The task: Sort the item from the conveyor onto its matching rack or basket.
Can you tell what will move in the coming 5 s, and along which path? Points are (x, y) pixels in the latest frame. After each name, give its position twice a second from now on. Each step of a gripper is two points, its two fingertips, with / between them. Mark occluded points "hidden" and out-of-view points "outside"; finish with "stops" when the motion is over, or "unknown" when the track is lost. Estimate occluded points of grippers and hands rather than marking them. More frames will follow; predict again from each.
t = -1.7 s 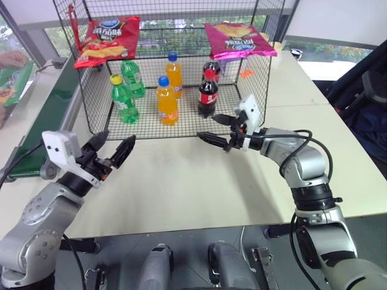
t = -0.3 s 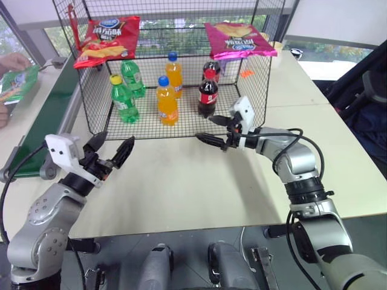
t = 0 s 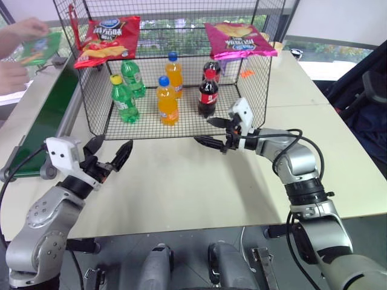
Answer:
green chip bag: (40, 50) (46, 67) (52, 85) (49, 106) (36, 132) (28, 154) (24, 162) (25, 146) (54, 114) (82, 81) (97, 66)
left gripper: (104, 135)/(132, 140) outside outside outside (6, 185)/(0, 190) (9, 183)/(2, 189) (1, 173)/(3, 180) outside outside (80, 53)/(83, 58) (84, 52)/(87, 57)
right gripper: (206, 121)/(193, 138) (195, 126)/(185, 145) (184, 131)/(176, 152) (179, 133)/(173, 154) (181, 131)/(173, 152) (182, 130)/(174, 151) (182, 129)/(174, 150) (180, 124)/(171, 146) (176, 113)/(164, 140) (171, 103)/(157, 135) (163, 89)/(147, 123)

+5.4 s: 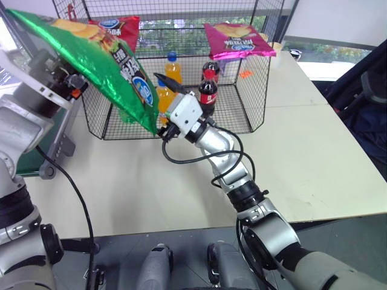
green chip bag: (98, 65) (104, 68) (109, 59) (134, 29) (149, 33) (155, 43) (184, 25) (168, 27) (173, 30) (169, 35) (169, 39)
left gripper: (86, 53)/(90, 58) (82, 53)/(93, 59) (48, 47)/(77, 63) (39, 98)/(69, 100) (54, 99)/(82, 100) (66, 99)/(93, 100) (71, 100)/(97, 99) (75, 97)/(101, 97) (78, 95)/(104, 94) (81, 95)/(106, 93) (82, 93)/(107, 91)
right gripper: (154, 74)/(140, 112) (154, 80)/(144, 103) (162, 66)/(157, 82) (169, 25)/(164, 37) (174, 32)/(169, 44) (175, 46)/(172, 57) (191, 25)/(188, 35) (171, 30)/(168, 38) (174, 32)/(171, 41) (168, 30)/(164, 42) (168, 38)/(165, 56)

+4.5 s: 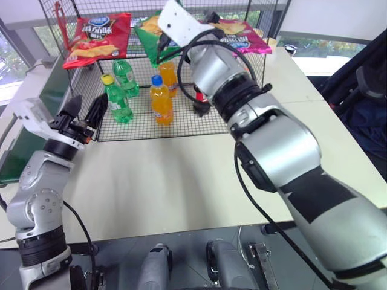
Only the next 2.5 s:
green chip bag: (169, 35) (169, 39) (168, 43) (165, 37) stops
left gripper: (81, 95)/(106, 93) (82, 93)/(107, 91) (82, 91)/(107, 89) (86, 93)/(110, 91) (87, 95)/(111, 93) (90, 98)/(114, 97)
right gripper: (168, 30)/(164, 42) (168, 38)/(165, 56) (167, 46)/(166, 69) (168, 23)/(164, 52) (162, 31)/(164, 65) (209, 41)/(196, 66)

